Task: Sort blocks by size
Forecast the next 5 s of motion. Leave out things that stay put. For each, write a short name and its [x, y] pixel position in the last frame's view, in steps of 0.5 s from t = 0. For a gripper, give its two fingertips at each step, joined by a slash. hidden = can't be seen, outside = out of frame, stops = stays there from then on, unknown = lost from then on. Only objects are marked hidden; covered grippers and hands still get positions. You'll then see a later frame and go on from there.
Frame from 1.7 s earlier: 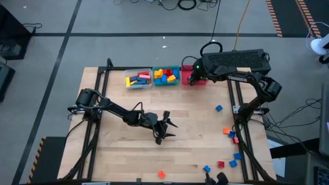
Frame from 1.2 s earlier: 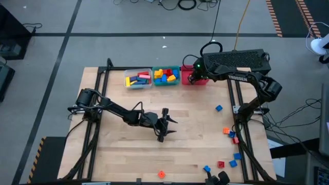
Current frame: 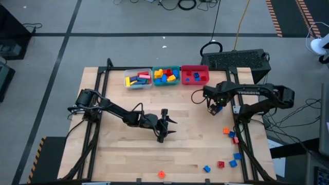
blue block: [219, 108] hidden hidden hidden hidden hidden [198, 78] stops
robot's left gripper: [177, 124]/[176, 131] [177, 124]/[176, 132] [177, 124]/[176, 131] [178, 123]/[176, 131] [178, 123]/[176, 131] [177, 119]/[177, 126] [177, 118]/[177, 125] [187, 131]/[185, 139] [197, 141]/[195, 148] [200, 130]/[197, 137] [198, 130]/[196, 138]
robot's right gripper: [217, 109]/[222, 104] [216, 112]/[222, 107] [216, 110]/[218, 108] [206, 104]/[208, 102] [196, 79]/[199, 77] [194, 75]/[200, 72] [199, 93]/[203, 87] [211, 123]/[215, 117] [223, 137]/[225, 129] [229, 136]/[229, 126] [228, 135]/[228, 126]

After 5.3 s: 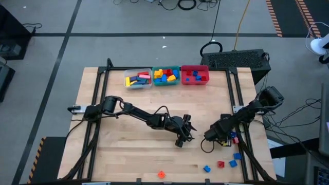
robot's left gripper: [197, 131]/[195, 138] [197, 130]/[195, 138] [197, 128]/[195, 135] [195, 118]/[196, 126] [193, 116]/[193, 124] [196, 130]/[194, 138] [198, 145]/[194, 152] [203, 163]/[198, 170] [208, 166]/[204, 173] [209, 168]/[204, 174] [210, 163]/[208, 166]
robot's right gripper: [228, 133]/[228, 128] [216, 128]/[216, 125] [200, 102]/[201, 100] [192, 80]/[193, 78] [199, 74]/[201, 72] [201, 81]/[205, 77] [209, 101]/[213, 97] [206, 122]/[209, 116] [207, 129]/[210, 123] stops

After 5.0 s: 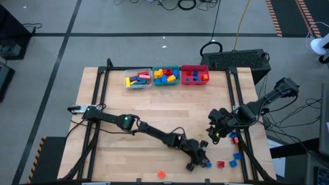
blue block: [208, 164] [210, 148] [209, 139] [207, 129] [204, 112] hidden hidden hidden hidden [192, 76] [192, 76]
robot's left gripper: [210, 163]/[208, 166] [211, 145]/[210, 148] [211, 139]/[210, 142] [209, 128]/[208, 132] [203, 111]/[202, 115] [197, 84]/[197, 87] [189, 68]/[190, 71] [188, 70]/[190, 76] [187, 84]/[187, 92] [179, 118]/[178, 126] [166, 147]/[163, 155]
robot's right gripper: [207, 130]/[209, 124] [210, 121]/[214, 115] [214, 115]/[218, 110] [214, 114]/[218, 108] [208, 118]/[212, 112] [204, 109]/[209, 103] [203, 109]/[208, 104] [203, 110]/[208, 105] [203, 112]/[208, 106] [203, 115]/[208, 110] [203, 119]/[207, 113]

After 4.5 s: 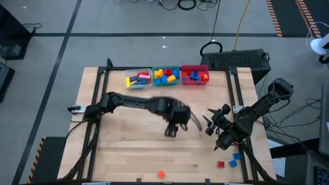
orange block: [161, 175] hidden hidden hidden hidden hidden [187, 149] [192, 138] [196, 134] [195, 132] [197, 130]
robot's left gripper: [179, 118]/[178, 126] [166, 147]/[163, 155] [164, 166]/[159, 174] [165, 172]/[160, 179] [165, 168]/[160, 175] [171, 158]/[169, 162] [185, 146]/[184, 150] [193, 137]/[192, 141] [196, 131]/[195, 135] [196, 131]/[195, 135] [194, 129]/[193, 133]
robot's right gripper: [203, 115]/[208, 110] [203, 119]/[207, 113] [202, 121]/[206, 115] [201, 125]/[204, 119] [201, 126]/[204, 120] [199, 129]/[203, 122] [195, 142]/[195, 135] [193, 141]/[193, 135] [192, 136]/[192, 132] stops

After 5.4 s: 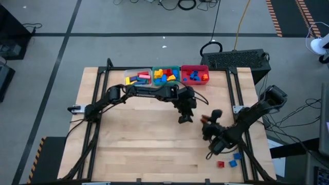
orange block: [204, 120] [213, 100] [207, 87] [200, 75] stops
robot's left gripper: [193, 117]/[192, 123] [188, 106]/[188, 113] [187, 116]/[187, 124] [187, 119]/[187, 127] [188, 114]/[189, 121] [190, 113]/[191, 120] [194, 113]/[196, 120] [189, 116]/[190, 124] [186, 123]/[187, 130] stops
robot's right gripper: [200, 119]/[201, 117] [210, 98]/[212, 96] [205, 86]/[207, 84] [197, 75]/[199, 73] [195, 71]/[198, 69] [198, 77]/[202, 73] [206, 105]/[208, 101] [209, 118]/[210, 115] [219, 127]/[222, 123] [228, 136]/[230, 131] [232, 139]/[234, 132]

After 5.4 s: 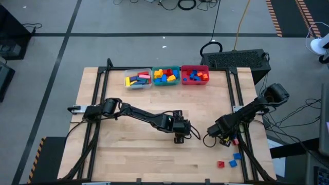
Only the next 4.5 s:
robot's left gripper: [185, 122]/[186, 129] [180, 121]/[180, 128] [172, 125]/[172, 133] [166, 125]/[166, 132] [167, 123]/[167, 130] [172, 123]/[173, 130] [195, 137]/[194, 145] [204, 148]/[202, 156] [200, 148]/[198, 155] [199, 149]/[197, 157]
robot's right gripper: [232, 137]/[233, 134] [217, 131]/[218, 128] [201, 109]/[203, 106] [195, 85]/[198, 83] [200, 75]/[204, 72] [198, 83]/[204, 78] [207, 107]/[211, 101] [209, 114]/[213, 108] [223, 131]/[228, 124] [232, 140]/[237, 132]

